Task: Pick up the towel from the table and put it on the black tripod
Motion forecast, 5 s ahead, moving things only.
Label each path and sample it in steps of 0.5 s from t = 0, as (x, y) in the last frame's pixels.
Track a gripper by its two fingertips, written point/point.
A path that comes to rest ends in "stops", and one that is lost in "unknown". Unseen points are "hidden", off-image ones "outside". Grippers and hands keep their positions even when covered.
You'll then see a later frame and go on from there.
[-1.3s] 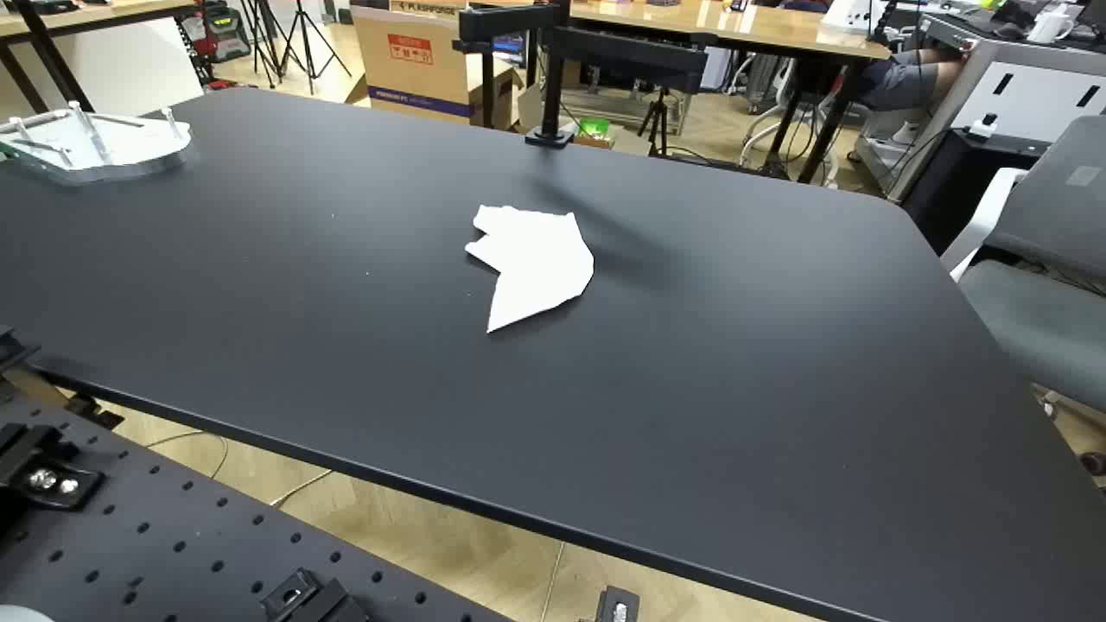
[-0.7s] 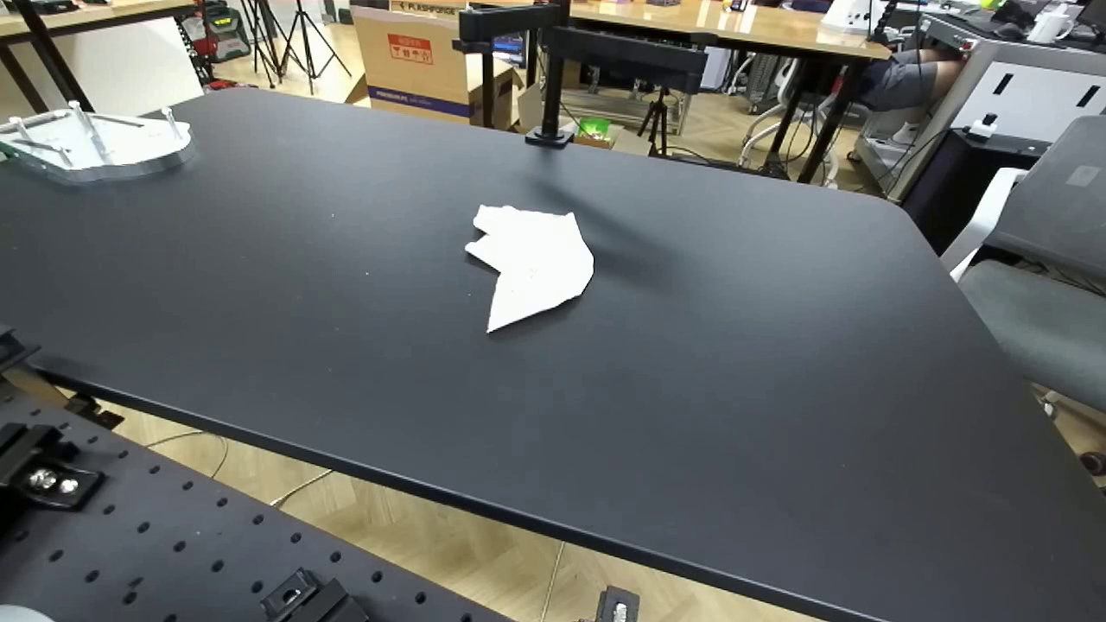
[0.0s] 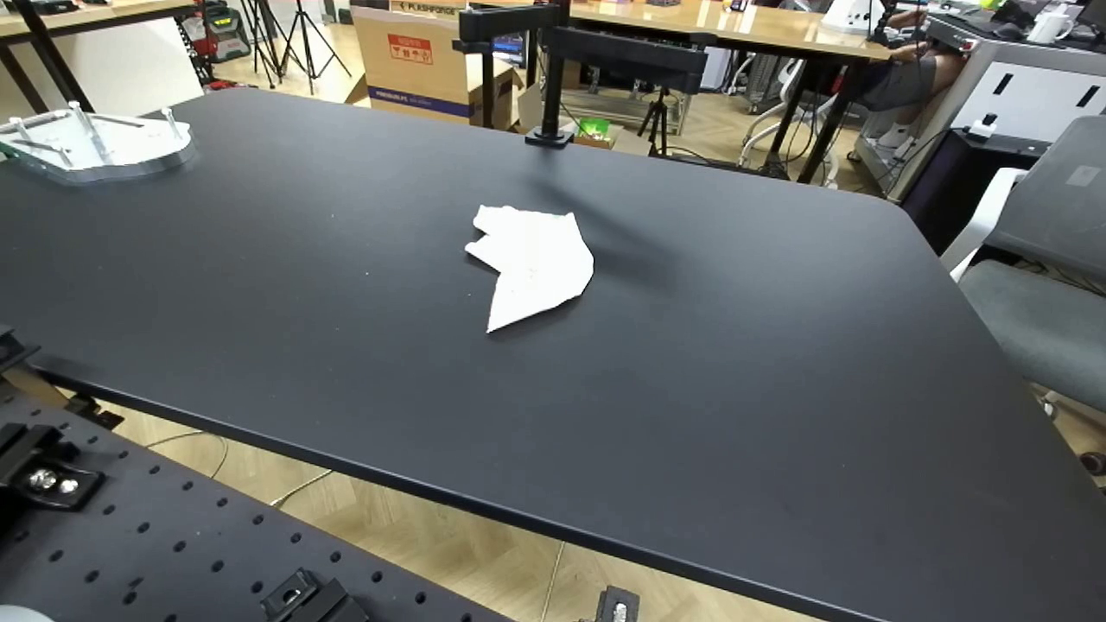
white towel: (532, 261) (532, 261) (532, 261) (532, 261) (532, 261) (532, 261) (532, 261) (532, 263) (528, 254) (522, 231) (512, 179)
gripper: outside outside outside (633, 66)/(540, 70) (570, 171)/(495, 175) (562, 194)/(490, 200) (572, 233)/(502, 244) (566, 271)/(521, 277) (546, 275)/(537, 276) (539, 246)/(533, 247) (534, 165)/(528, 166)

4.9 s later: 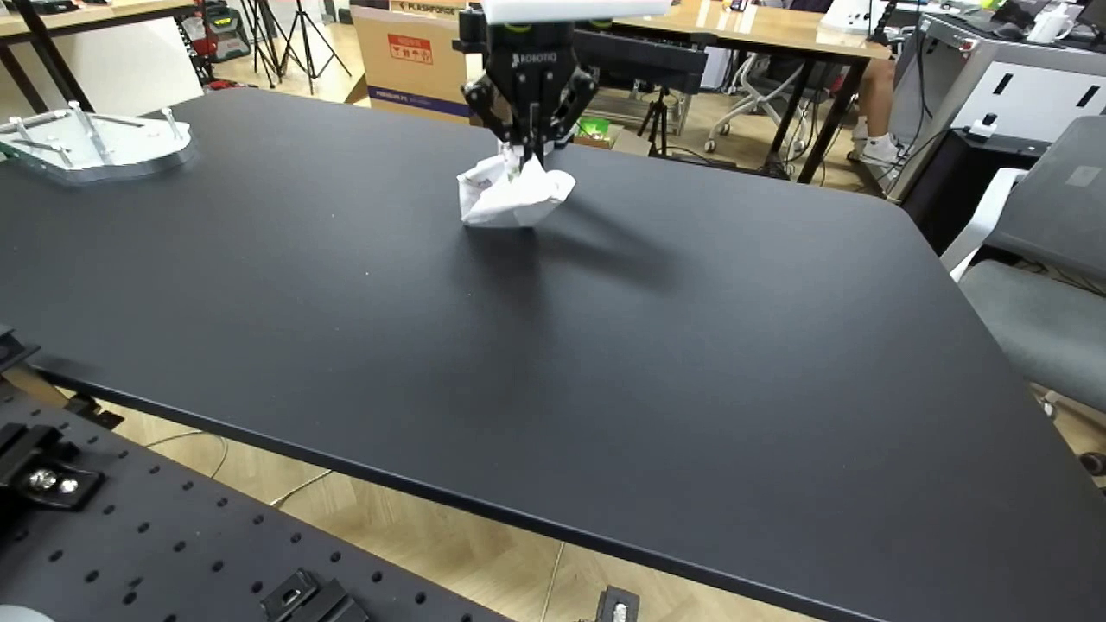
white towel: (513, 188) (491, 108) (463, 22) hidden hidden (515, 14) (496, 11) (480, 8) (478, 16) (474, 35) (475, 39)
gripper: (536, 177)/(530, 178) (516, 70)/(509, 71) outside outside outside outside outside outside (484, 20)/(476, 19) (495, 8)/(453, 3) outside

